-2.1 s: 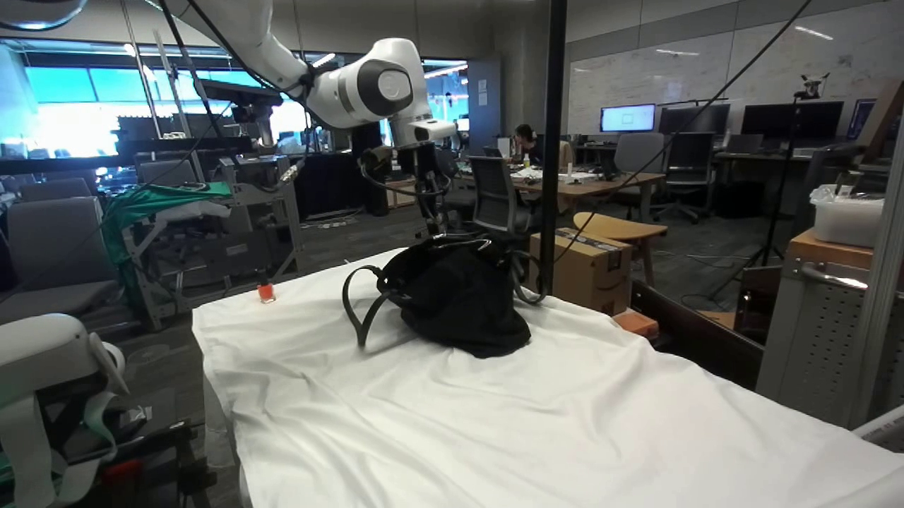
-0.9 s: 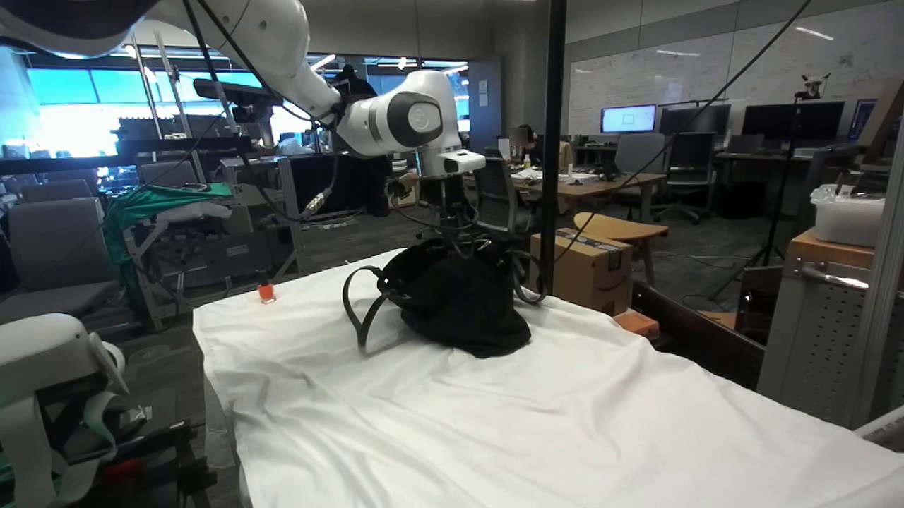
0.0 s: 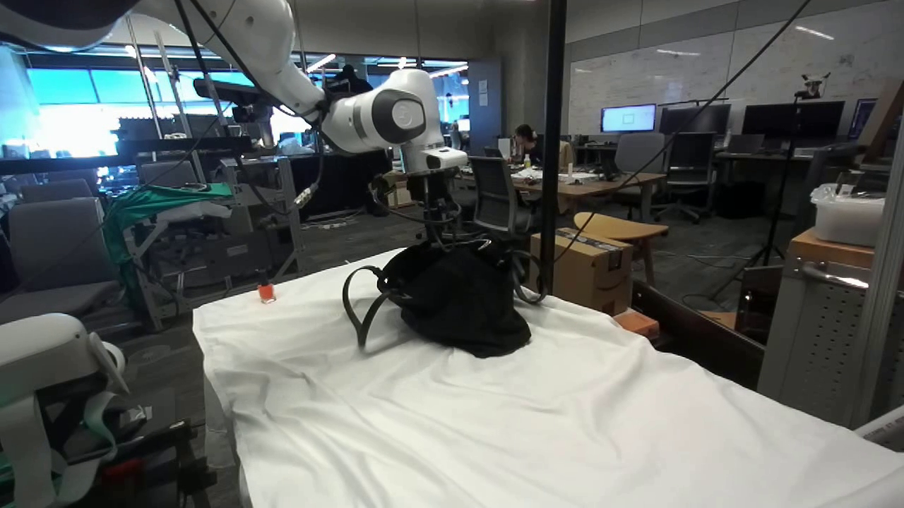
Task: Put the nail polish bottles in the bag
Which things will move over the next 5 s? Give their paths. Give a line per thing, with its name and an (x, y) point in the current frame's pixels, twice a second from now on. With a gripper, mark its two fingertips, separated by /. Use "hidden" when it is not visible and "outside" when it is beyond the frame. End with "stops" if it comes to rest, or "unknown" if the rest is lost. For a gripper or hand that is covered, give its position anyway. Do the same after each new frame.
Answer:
gripper: (440, 258)/(440, 247) (389, 261)/(394, 251) (337, 265)/(345, 256) (315, 267)/(321, 258) (304, 269)/(306, 260) (297, 272)/(296, 261) (288, 277)/(283, 266) (277, 282)/(267, 270) (269, 285)/(257, 272) (258, 290)/(243, 279) (224, 299)/(208, 288)

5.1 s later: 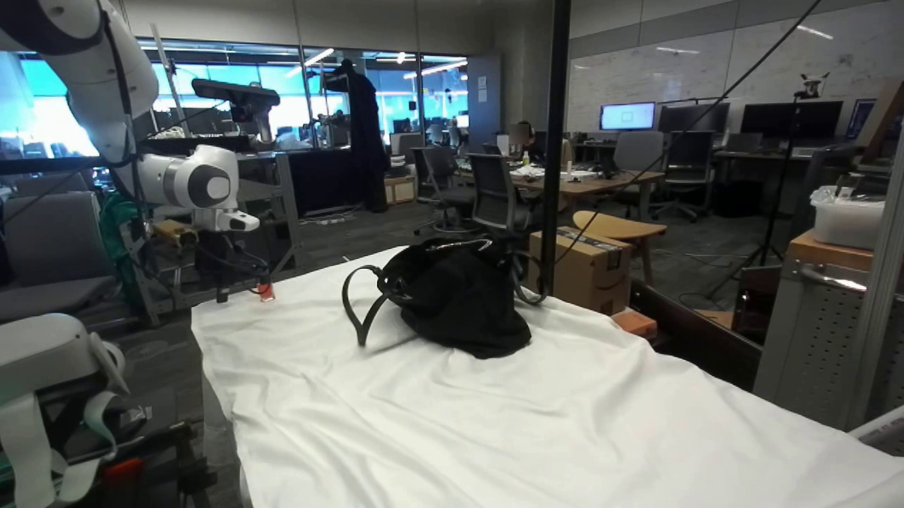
gripper: (223, 300)/(207, 289) (234, 297)/(218, 286) (245, 298)/(228, 287) (274, 294)/(257, 280) (278, 295)/(259, 281) (274, 295)/(254, 281) (268, 295)/(247, 281) (270, 296)/(250, 281) (269, 298)/(249, 284) (263, 298)/(250, 290) (261, 297)/(253, 291)

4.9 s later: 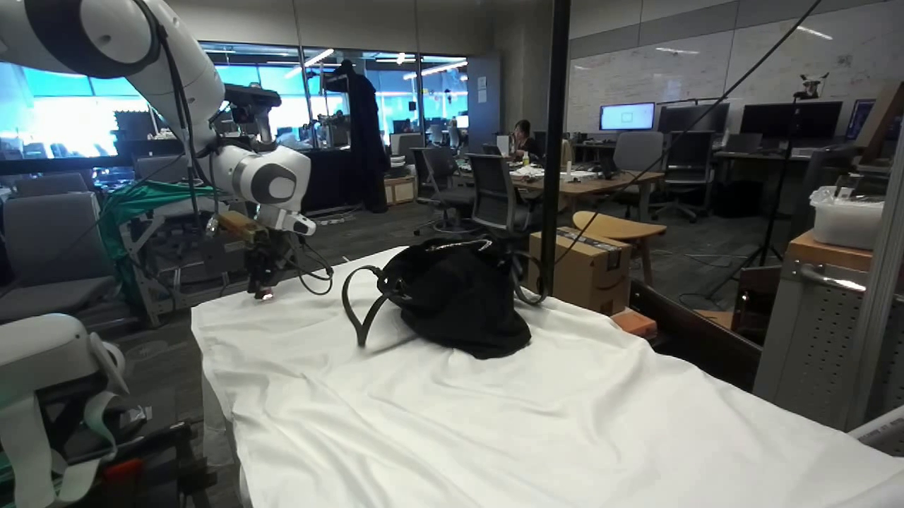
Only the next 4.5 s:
orange nail polish bottle: (266, 289) (278, 283) (294, 276) (328, 263) (363, 250) (397, 242) (412, 243) hidden hidden hidden
gripper: (261, 297)/(252, 291) (267, 295)/(259, 288) (289, 285)/(282, 278) (319, 269)/(312, 263) (355, 255)/(348, 249) (390, 250)/(383, 244) (414, 252)/(408, 245) (429, 260)/(415, 245) (423, 257)/(408, 242) (390, 228)/(377, 215)

